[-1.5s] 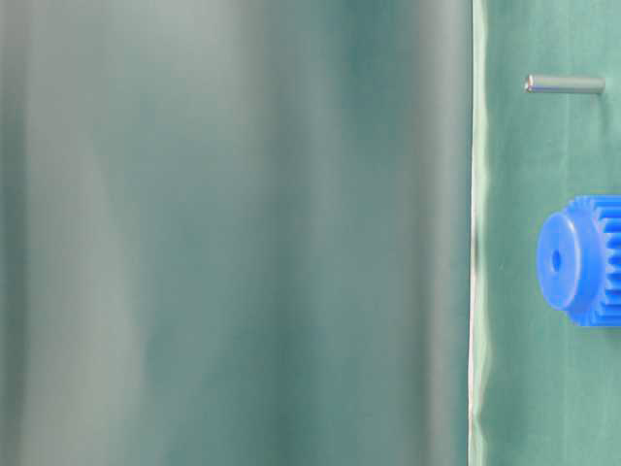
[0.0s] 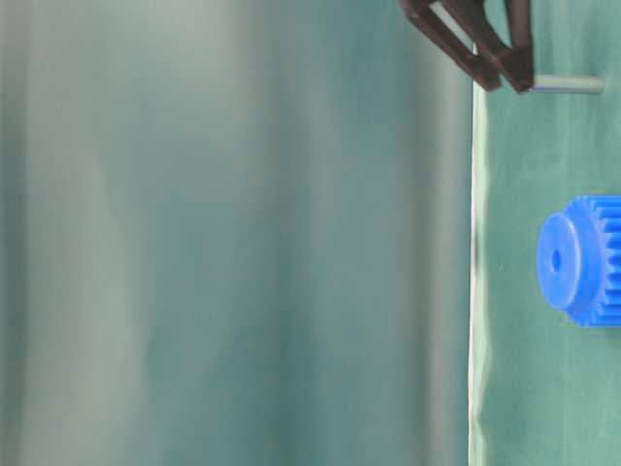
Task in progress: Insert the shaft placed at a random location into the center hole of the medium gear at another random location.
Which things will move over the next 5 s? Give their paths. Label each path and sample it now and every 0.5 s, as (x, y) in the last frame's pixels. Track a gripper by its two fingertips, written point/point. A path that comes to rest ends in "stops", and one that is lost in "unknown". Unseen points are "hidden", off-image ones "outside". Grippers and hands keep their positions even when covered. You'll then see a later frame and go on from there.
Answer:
silver metal shaft: (565, 84) (565, 84) (565, 84) (519, 83) (484, 100) (487, 147) (488, 222) (504, 255) (512, 260) (477, 261) (493, 261)
black robot gripper: (524, 88)/(493, 87) (535, 94)/(514, 93) (547, 99)/(534, 98) (503, 99)/(494, 98) (466, 115)/(458, 114) (467, 161)/(460, 159) (470, 239)/(462, 236) (484, 274)/(477, 271) (496, 282)/(488, 280) (459, 282)/(452, 280) (475, 282)/(468, 279)

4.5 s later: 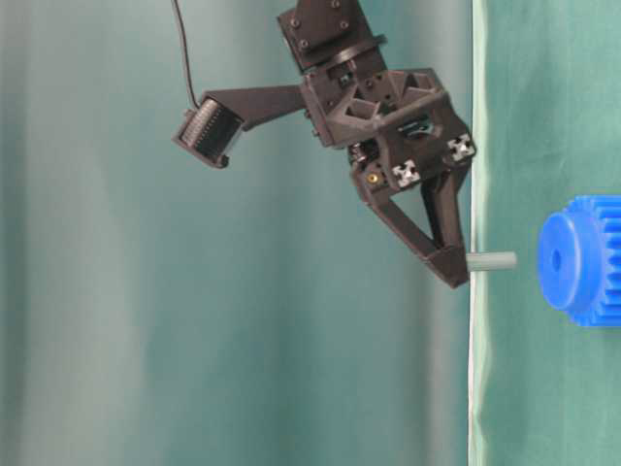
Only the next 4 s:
silver metal shaft: (476, 261) (494, 261) (533, 262) (552, 262) (571, 261) (577, 262) stops
black robot gripper: (459, 282)/(452, 280) (475, 282)/(468, 279) (516, 283)/(508, 280) (534, 283)/(525, 280) (551, 282)/(541, 280) (553, 295)/(510, 275) (443, 290)/(417, 273) (432, 213)/(409, 204) (383, 99)/(368, 107)

